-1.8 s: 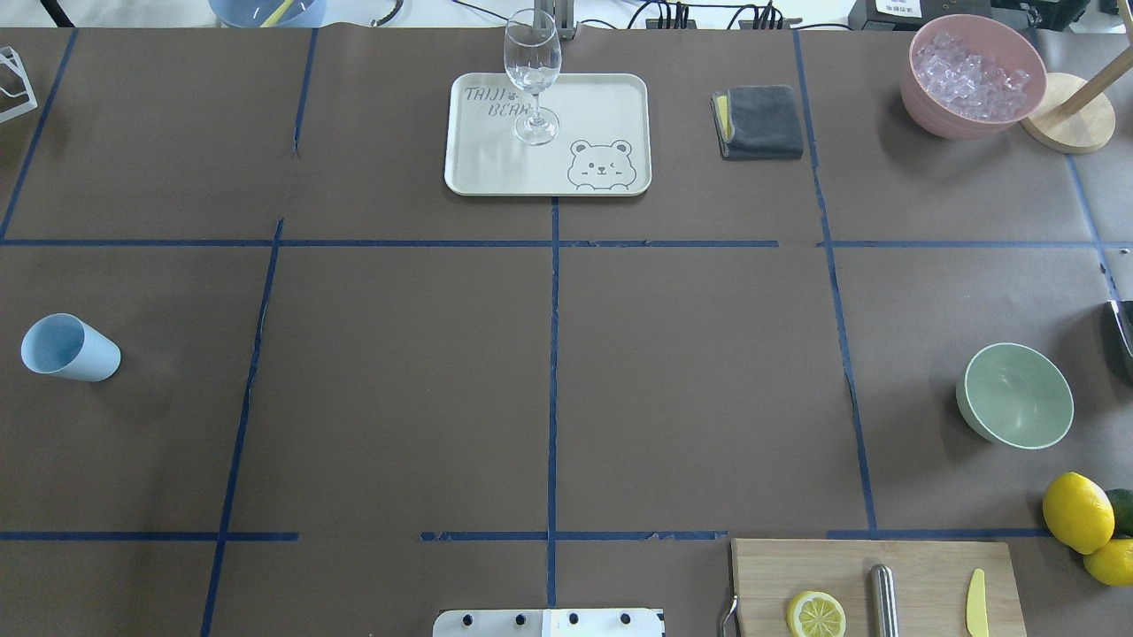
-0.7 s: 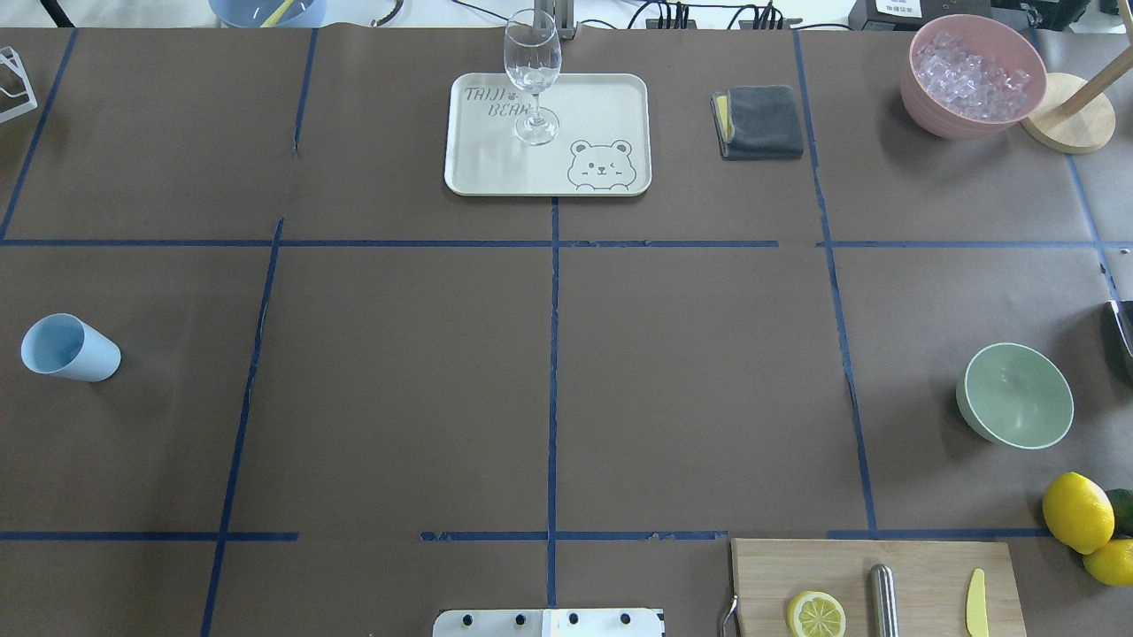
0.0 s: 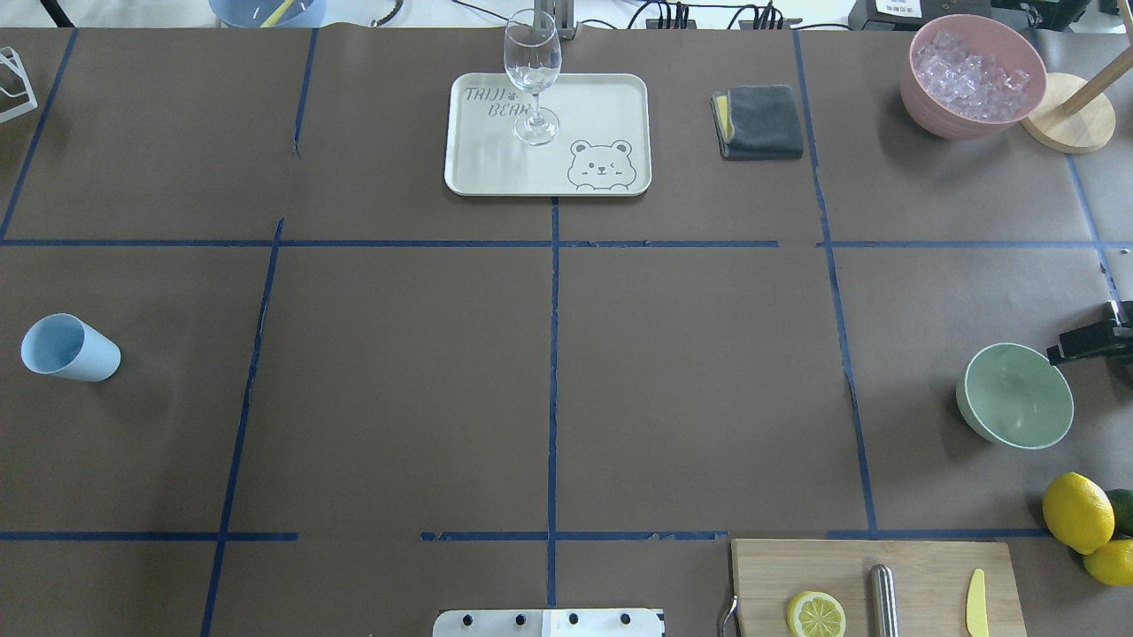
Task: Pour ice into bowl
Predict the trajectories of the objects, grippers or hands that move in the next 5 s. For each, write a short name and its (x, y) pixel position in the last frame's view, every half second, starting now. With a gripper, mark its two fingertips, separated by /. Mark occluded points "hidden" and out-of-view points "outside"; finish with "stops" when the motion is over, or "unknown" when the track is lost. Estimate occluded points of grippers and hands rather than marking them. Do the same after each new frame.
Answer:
green bowl: (1014, 396) (1014, 396) (1014, 396) (988, 391) (844, 361) (700, 330) (500, 359) (444, 368) stops
robot's right gripper: (1050, 359)/(1113, 360) (1034, 384)/(1096, 384) (1024, 403)/(1079, 401) (1025, 396)/(1040, 395) (970, 353)/(974, 353) (755, 339)/(757, 340) (531, 387)/(534, 388) (481, 388)/(484, 389) (473, 387)/(487, 394) (457, 315)/(519, 347) (568, 278)/(628, 316)

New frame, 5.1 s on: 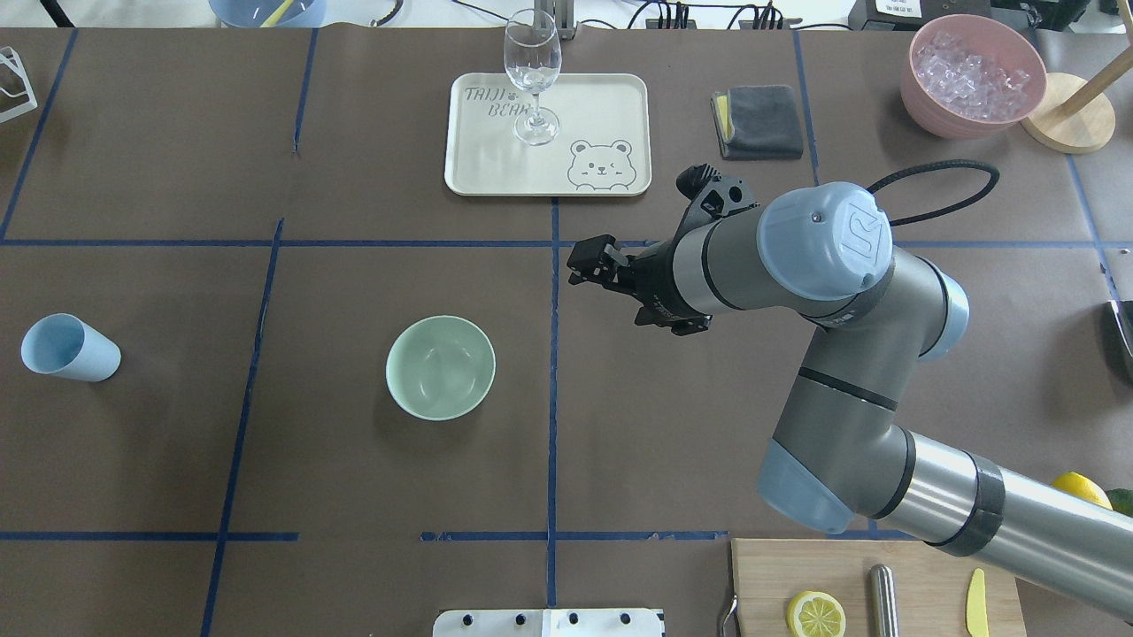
robot's left gripper: outside outside/(47, 321) outside/(50, 360) outside/(43, 370) outside/(63, 387) (30, 379)/(101, 379) (17, 375)/(92, 376) (33, 368)/(106, 366) (39, 358)/(111, 354) (40, 346)/(111, 341) (43, 342)/(110, 336)
robot's right gripper: (574, 278)/(634, 315) (593, 285)/(652, 321) (588, 291)/(647, 325) (577, 300)/(637, 334) stops

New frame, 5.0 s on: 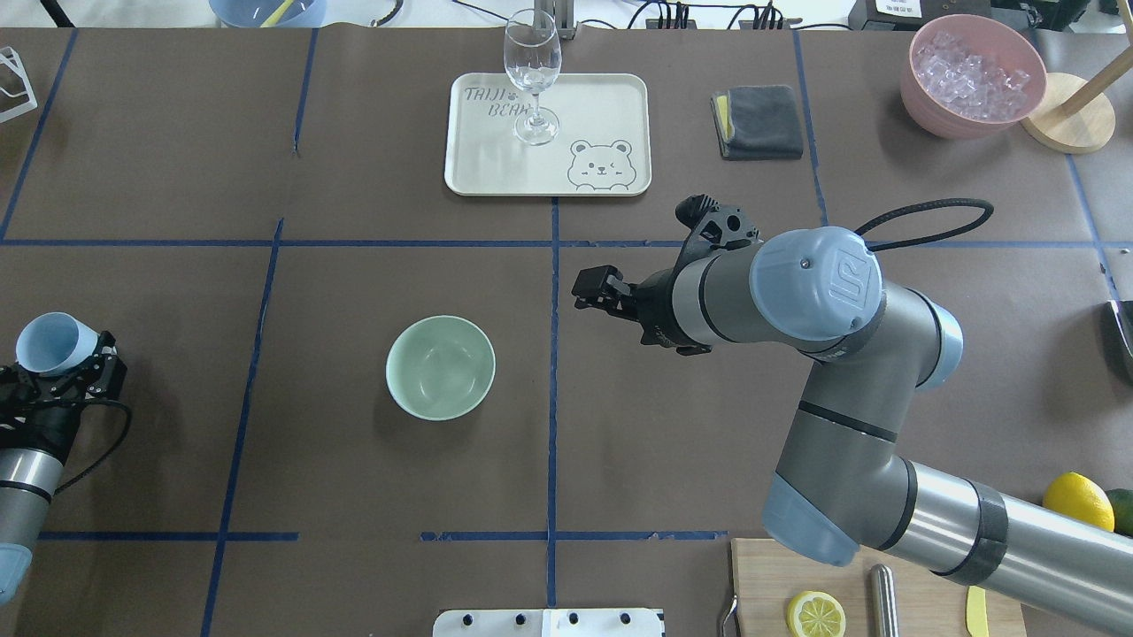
light blue cup: (64, 345) (103, 323) (220, 282) (300, 298) (356, 322) (379, 329) (382, 334) (383, 338) (382, 338) (382, 338) (360, 338)
small portion of ice cubes: hidden hidden (257, 280) (298, 304) hidden hidden hidden (446, 373) stops
robot's left gripper: (42, 342)/(111, 336) (81, 319)/(134, 318) (225, 258)/(280, 269) (283, 263)/(333, 293) (341, 292)/(373, 326) (378, 292)/(384, 328) (394, 300)/(382, 336) (395, 307)/(377, 341) (395, 307)/(374, 341) (395, 303)/(376, 340) (375, 315)/(379, 357)
robot's right gripper: (580, 302)/(640, 335) (578, 301)/(638, 334) (586, 291)/(646, 325) (603, 287)/(662, 321) (608, 286)/(666, 320) (610, 286)/(668, 321) (611, 286)/(669, 321) (614, 288)/(672, 323) (615, 289)/(673, 324) (619, 288)/(677, 323) (627, 283)/(684, 318)

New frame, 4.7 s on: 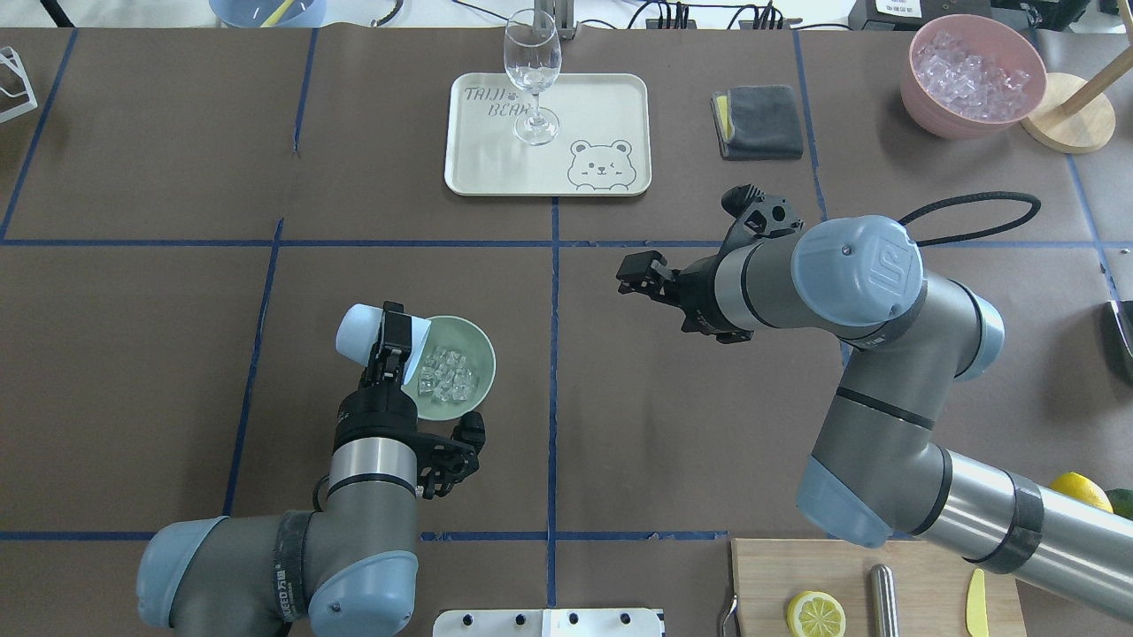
light blue cup: (382, 338) (348, 337) (313, 337) (278, 336) (192, 335) (103, 333) (76, 334) (78, 337) (76, 339) stops
robot's left gripper: (393, 304)/(379, 343) (356, 319)/(372, 362) (313, 348)/(364, 370) (262, 344)/(319, 348) (174, 344)/(230, 341) (92, 332)/(145, 327) (64, 331)/(116, 324) (69, 334)/(120, 327) (60, 335)/(117, 328) (33, 335)/(106, 326) (15, 335)/(88, 326)

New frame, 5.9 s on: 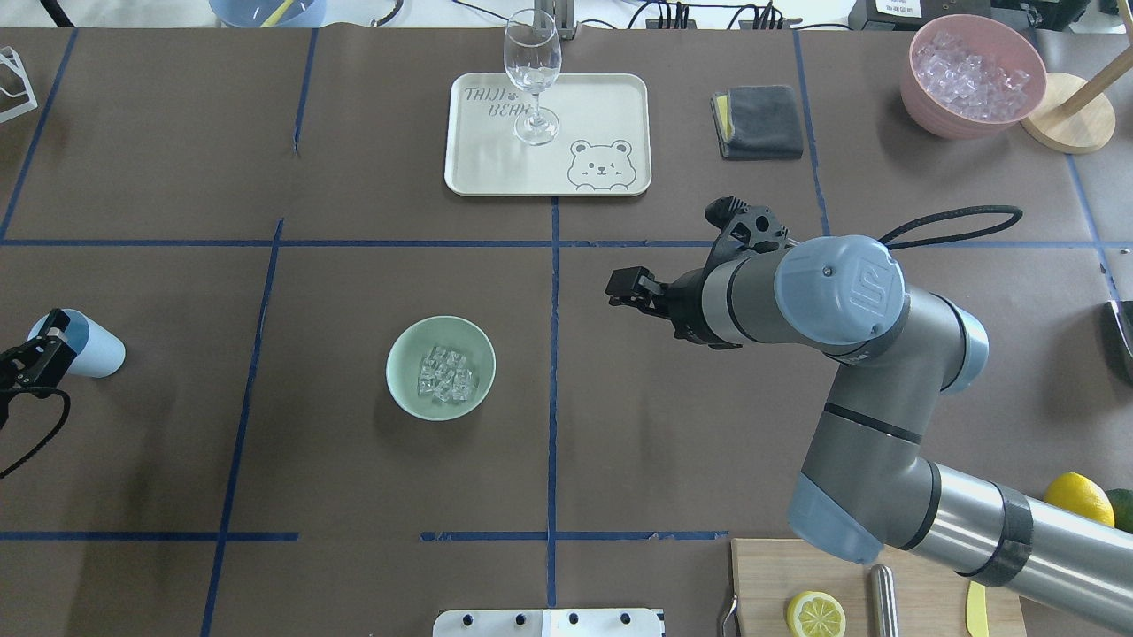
robot's left gripper: outside/(60, 312) outside/(38, 293) outside outside outside outside outside stops
robot's right gripper: (614, 299)/(673, 329) (604, 300)/(664, 330) (588, 314)/(648, 343) (549, 333)/(612, 360) (489, 339)/(555, 364) (461, 353)/(525, 368) (476, 379)/(536, 384) (466, 380)/(521, 383) (467, 381)/(517, 384) (471, 382)/(511, 385) (479, 382)/(487, 382)

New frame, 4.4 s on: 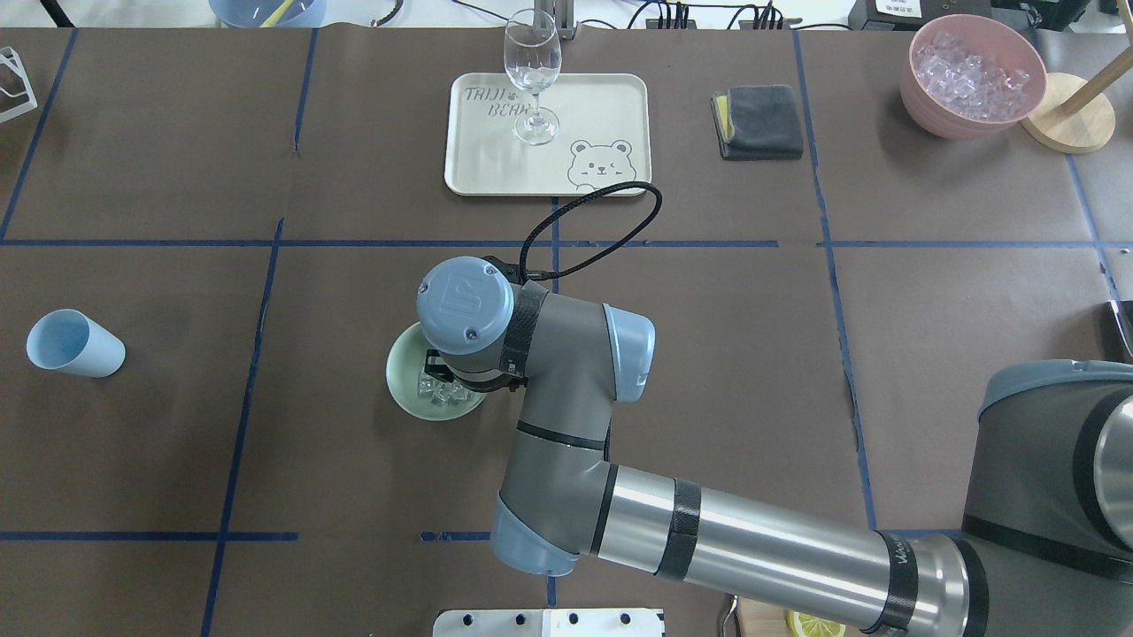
green bowl: (441, 368) (428, 369) (487, 342) (605, 320) (734, 331) (863, 343) (949, 351) stops
small portion of ice cubes: (444, 375) (437, 376) (487, 352) (592, 334) (717, 344) (841, 354) (925, 362) stops
robot's right gripper: (469, 382)/(513, 385) (484, 384)/(493, 384) (506, 350)/(510, 351) (693, 317)/(697, 318) (865, 336)/(868, 337) (955, 354)/(958, 355) (976, 367)/(979, 368) (969, 364)/(987, 369) (1000, 317)/(1050, 338) (1095, 303)/outside outside

